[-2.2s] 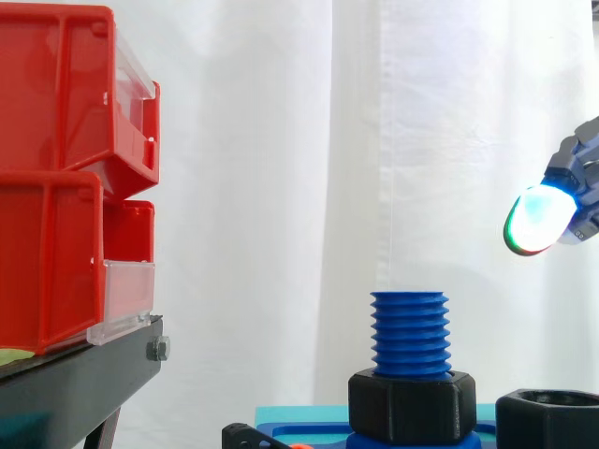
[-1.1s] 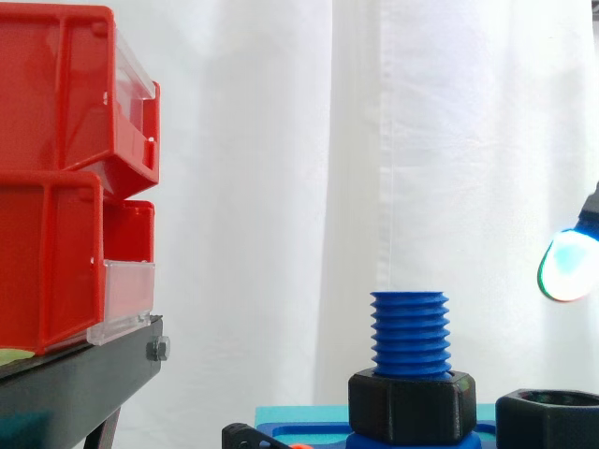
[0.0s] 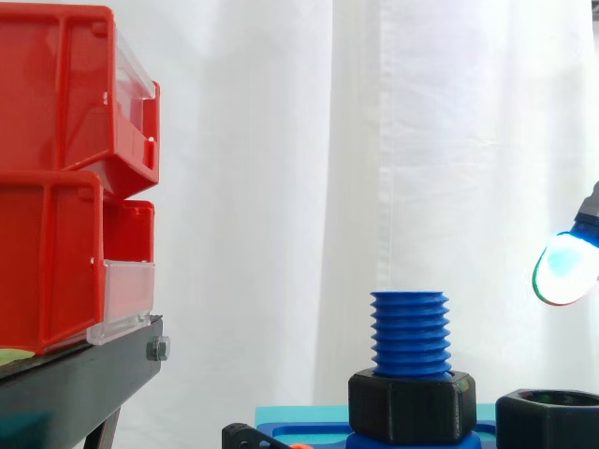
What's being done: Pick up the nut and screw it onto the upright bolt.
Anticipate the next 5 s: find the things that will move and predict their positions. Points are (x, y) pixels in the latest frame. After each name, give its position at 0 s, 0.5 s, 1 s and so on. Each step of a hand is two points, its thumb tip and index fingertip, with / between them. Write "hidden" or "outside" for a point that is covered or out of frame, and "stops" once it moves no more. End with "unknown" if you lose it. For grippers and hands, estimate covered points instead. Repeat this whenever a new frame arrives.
robot hand with glowing fingertips: (597, 307)/(552, 297) (597, 326)/(562, 312) (597, 344)/(556, 329) (597, 362)/(546, 347) (597, 378)/(538, 362) (597, 393)/(532, 377) (597, 397)/(530, 381) (597, 405)/(528, 388) (597, 411)/(526, 393) (597, 418)/(529, 401) (597, 425)/(533, 408)

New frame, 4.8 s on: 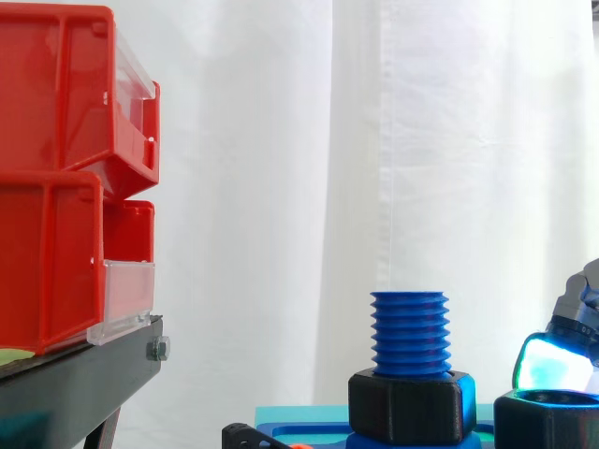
robot hand with glowing fingertips: (597, 426)/(533, 410) (597, 423)/(531, 405) (597, 420)/(529, 401) (597, 420)/(533, 402) (597, 422)/(544, 407) (597, 423)/(552, 409) (593, 423)/(544, 411) (590, 424)/(538, 413) (590, 426)/(539, 416) (592, 428)/(543, 422) (597, 435)/(548, 430)

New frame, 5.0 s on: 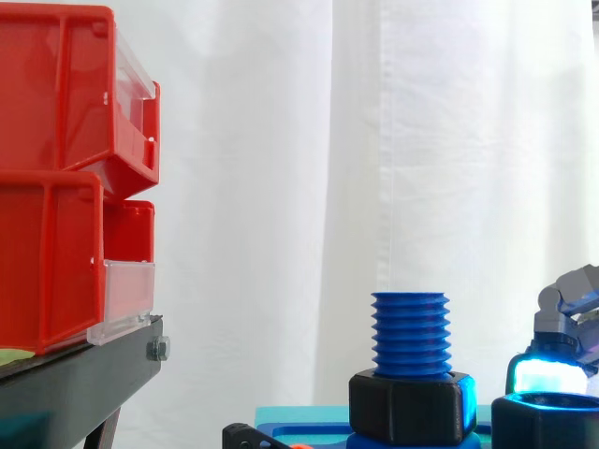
black hex nut: (557, 427) (556, 426) (555, 424) (569, 395) (586, 358) (541, 233) (462, 119) (418, 82) (402, 120) (393, 168) (389, 188)
robot hand with glowing fingertips: (597, 435)/(548, 430) (597, 434)/(548, 429) (597, 433)/(548, 429) (597, 396)/(563, 404) (597, 350)/(583, 373) (580, 215)/(540, 268) (502, 92)/(446, 181) (457, 53)/(408, 152) (440, 95)/(394, 186) (431, 148)/(385, 229) (429, 166)/(381, 249)

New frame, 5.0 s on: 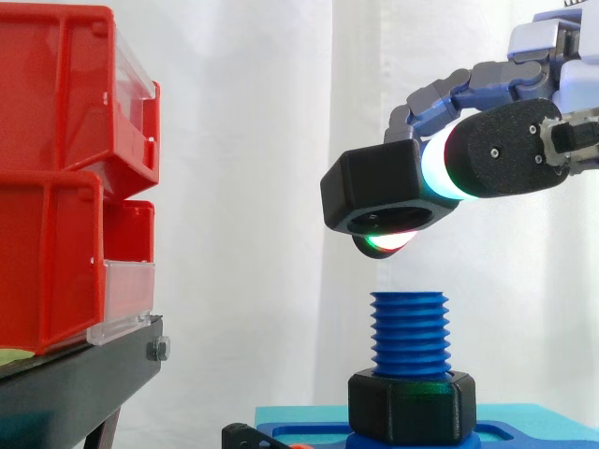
black hex nut: (389, 188) (398, 218) (398, 231) (398, 244) (400, 254) (408, 264) (411, 268) (407, 275) (407, 278) stops
robot hand with glowing fingertips: (429, 166)/(381, 249) (442, 196)/(387, 272) (441, 212)/(391, 279) (440, 227)/(394, 286) (442, 238)/(397, 292) (453, 257)/(405, 303) (458, 265)/(409, 308) (456, 266)/(406, 303) (458, 270)/(406, 303) (459, 273)/(410, 309) (459, 275)/(415, 315)

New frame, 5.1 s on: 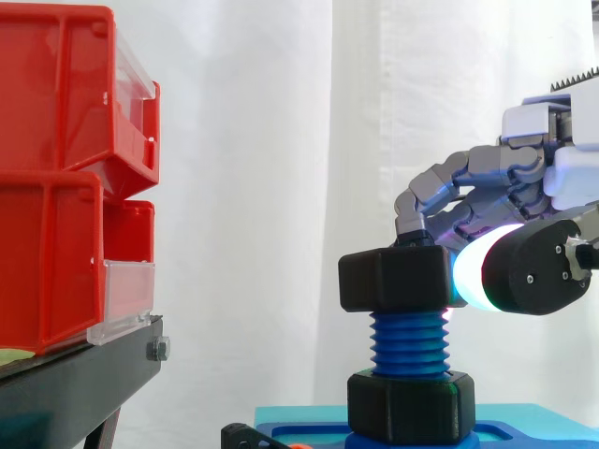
robot hand with glowing fingertips: (459, 275)/(416, 316) (462, 278)/(426, 327) (468, 295)/(424, 329) (476, 316)/(401, 335) (464, 268)/(363, 315) (434, 157)/(336, 258) (415, 64)/(321, 239) (404, 33)/(299, 237) (414, 59)/(310, 266) (421, 80)/(314, 276) (428, 105)/(321, 284)

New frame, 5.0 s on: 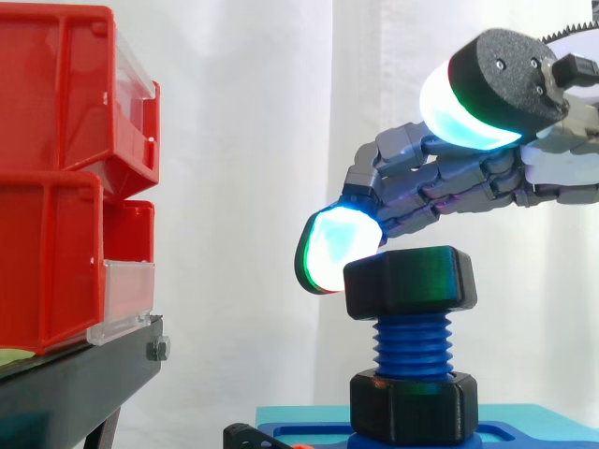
black hex nut: (410, 283) (410, 283) (412, 297) (412, 297) (412, 297) (412, 297) (412, 297) (411, 297) (412, 297) (412, 302) (411, 308)
robot hand with glowing fingertips: (428, 105)/(321, 284) (437, 190)/(377, 332) (439, 186)/(416, 320) (433, 163)/(370, 300) (427, 128)/(330, 273) (424, 63)/(302, 244) (429, 85)/(300, 261) (434, 110)/(309, 276) (436, 140)/(327, 294) (431, 130)/(325, 281) (424, 108)/(318, 260)

